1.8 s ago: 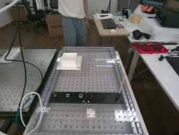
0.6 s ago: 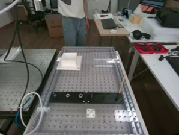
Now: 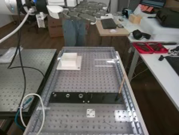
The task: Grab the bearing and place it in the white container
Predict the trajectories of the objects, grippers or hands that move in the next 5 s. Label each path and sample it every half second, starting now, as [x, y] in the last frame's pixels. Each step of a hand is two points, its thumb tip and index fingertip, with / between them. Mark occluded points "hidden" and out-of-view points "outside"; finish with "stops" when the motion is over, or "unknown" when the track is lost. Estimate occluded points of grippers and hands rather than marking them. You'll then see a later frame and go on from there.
five-fingered robot hand: [90, 6]/[106, 5] [85, 24]/[101, 26] [81, 51]/[99, 54] [81, 66]/[93, 72] [79, 83]/[86, 86] [79, 88]/[85, 89] [79, 92]/[85, 91] [80, 93]/[85, 92] [79, 94]/[85, 93] [79, 95]/[84, 94] [79, 96]/[84, 94]
human hand, black glove on the left: outside outside [73, 3]/[79, 2] [73, 12]/[78, 10] [76, 18]/[81, 16] [76, 20]/[82, 18] [77, 22]/[82, 21] [77, 23]/[83, 22] [78, 24]/[83, 23] stops
human hand, bare on the right: [86, 28]/[87, 31] outside [84, 27]/[85, 29] [76, 28]/[77, 31] [70, 28]/[72, 31] stops

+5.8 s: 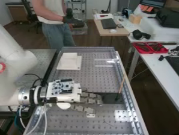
five-fingered robot hand: [79, 96]/[83, 95] [79, 96]/[83, 95] [79, 96]/[84, 95] [79, 94]/[83, 93] [78, 90]/[83, 89] [77, 82]/[82, 81] [74, 67]/[79, 66] [71, 56]/[75, 55] [68, 52]/[73, 51] [67, 53]/[75, 51] [67, 53]/[76, 50]
human hand, black glove on the left: [78, 25]/[83, 24] [78, 25]/[83, 24] [78, 24]/[83, 24] [77, 22]/[82, 21] [76, 17]/[81, 17] [74, 13]/[79, 12] [72, 8]/[76, 8] [70, 6]/[74, 5] [68, 7]/[73, 6] stops

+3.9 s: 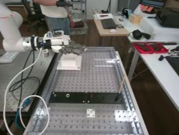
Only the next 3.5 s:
five-fingered robot hand: [68, 52]/[73, 52] [67, 53]/[74, 51] [67, 53]/[76, 50] [72, 43]/[84, 39] [80, 29]/[93, 25] [81, 25]/[96, 21] [81, 23]/[98, 20] [81, 21]/[99, 18]
human hand, bare on the right: [70, 26]/[72, 28] [71, 26]/[73, 28] [72, 26]/[74, 28] [85, 25]/[88, 27] [100, 25]/[105, 25] outside outside outside

